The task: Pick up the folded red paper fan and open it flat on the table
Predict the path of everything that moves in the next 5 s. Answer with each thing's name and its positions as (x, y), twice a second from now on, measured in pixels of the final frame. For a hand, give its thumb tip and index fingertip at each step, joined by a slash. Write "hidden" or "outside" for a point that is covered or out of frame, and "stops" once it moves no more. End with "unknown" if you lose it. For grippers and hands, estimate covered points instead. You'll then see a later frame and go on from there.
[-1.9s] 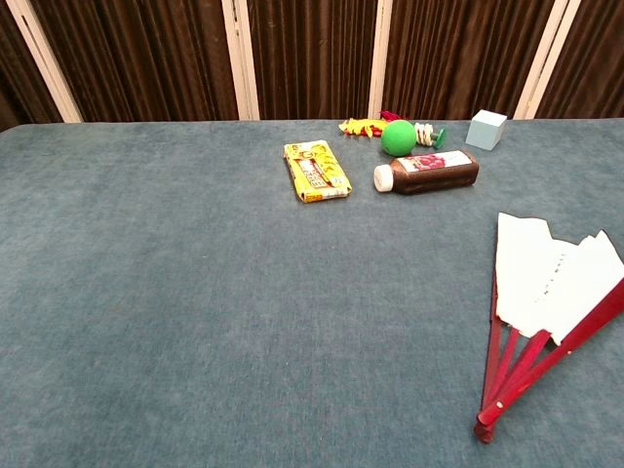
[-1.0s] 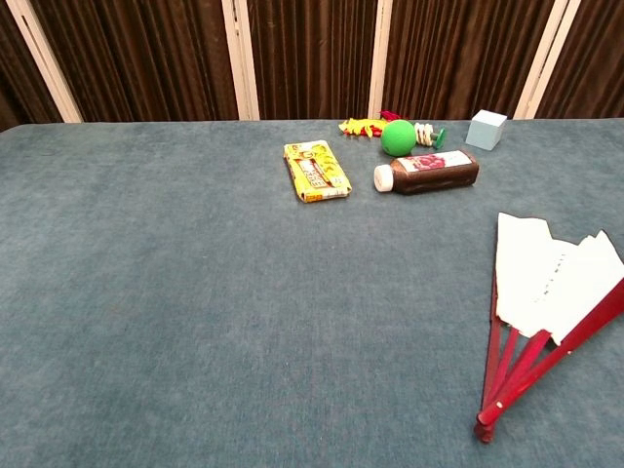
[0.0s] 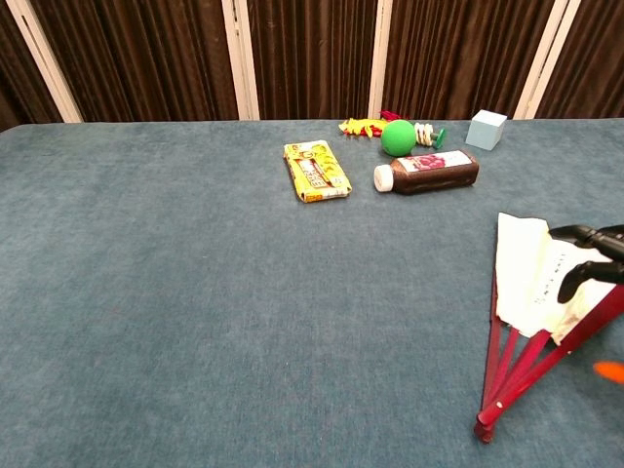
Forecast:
red and white paper folding fan: (546, 304) (546, 304) (545, 303) (543, 299) (542, 287) (547, 237) (527, 151) (463, 90) (360, 79) (278, 84) (237, 85)
left robot hand: outside outside outside outside outside outside outside outside (59, 217)/(76, 99) (101, 215)/(112, 101) (171, 205)/(164, 100)
right robot hand: (595, 367)/(562, 300) (582, 365)/(558, 313) (572, 348)/(566, 319) (568, 333)/(567, 314) (566, 316)/(568, 298) (570, 247)/(576, 233) (555, 140)/(562, 125) (486, 72)/(491, 55) (376, 54)/(380, 35) (288, 57)/(291, 35) (239, 53)/(244, 29)

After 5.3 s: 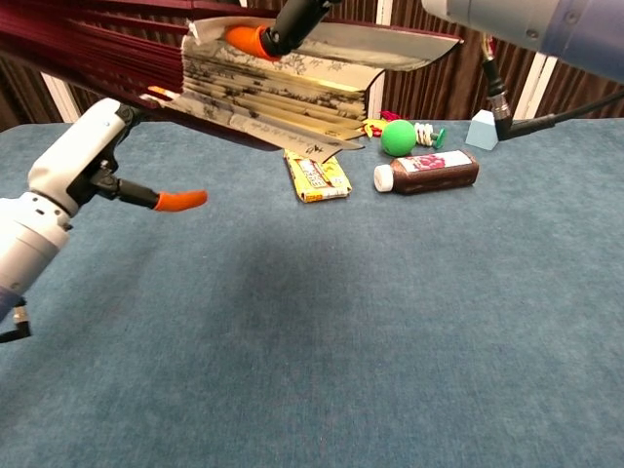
red and white paper folding fan: (229, 73) (240, 68) (258, 76) (279, 79) (312, 65) (340, 80) (370, 98) (371, 99) (359, 96) (351, 97) (341, 99)
left robot hand: (206, 196)/(185, 96) (249, 182)/(221, 91) (276, 173)/(255, 104) (279, 162)/(254, 119) (225, 139)/(209, 99) (176, 118)/(171, 92) (144, 105)/(144, 84) (147, 155)/(154, 71) (184, 204)/(189, 89) (233, 227)/(232, 129) (276, 242)/(278, 167)
right robot hand: (224, 34)/(232, 10) (245, 28)/(251, 4) (266, 33)/(271, 8) (292, 25)/(297, 4) (367, 3)/(371, 0) (413, 23)/(416, 3) (438, 45)/(442, 18) (435, 36)/(434, 11) (415, 20)/(410, 0) (395, 9)/(388, 0) (381, 1)/(375, 0)

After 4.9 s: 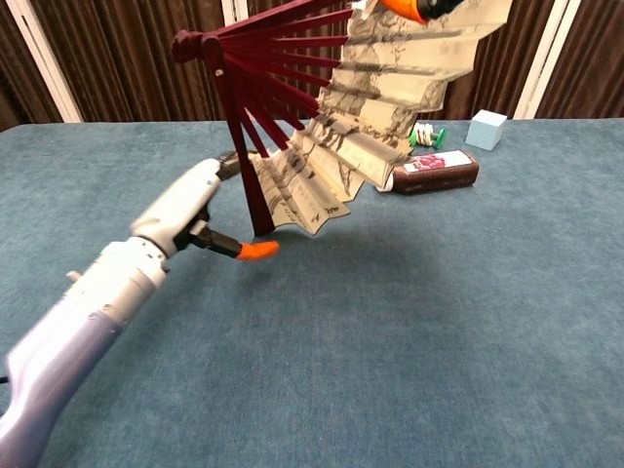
red and white paper folding fan: (341, 97) (339, 107) (361, 107) (342, 39) (338, 30) (341, 57) (343, 111) (283, 146) (285, 188) (297, 219) (297, 219)
left robot hand: (278, 246)/(281, 161) (269, 228)/(268, 193) (268, 224)/(266, 197) (224, 99)/(211, 78) (177, 53)/(159, 36) (129, 59)/(109, 43) (137, 96)/(124, 72) (80, 101)/(78, 54) (19, 77)/(15, 35) (14, 37)/(0, 0) outside
right robot hand: (378, 0)/(372, 0) (391, 6)/(385, 0) (436, 0)/(431, 0) (450, 0)/(449, 0) (467, 12)/(470, 4) (483, 32)/(489, 12) (492, 79)/(493, 55) (510, 81)/(493, 51) (511, 90)/(491, 59) (523, 108)/(502, 73) (543, 135)/(520, 92)

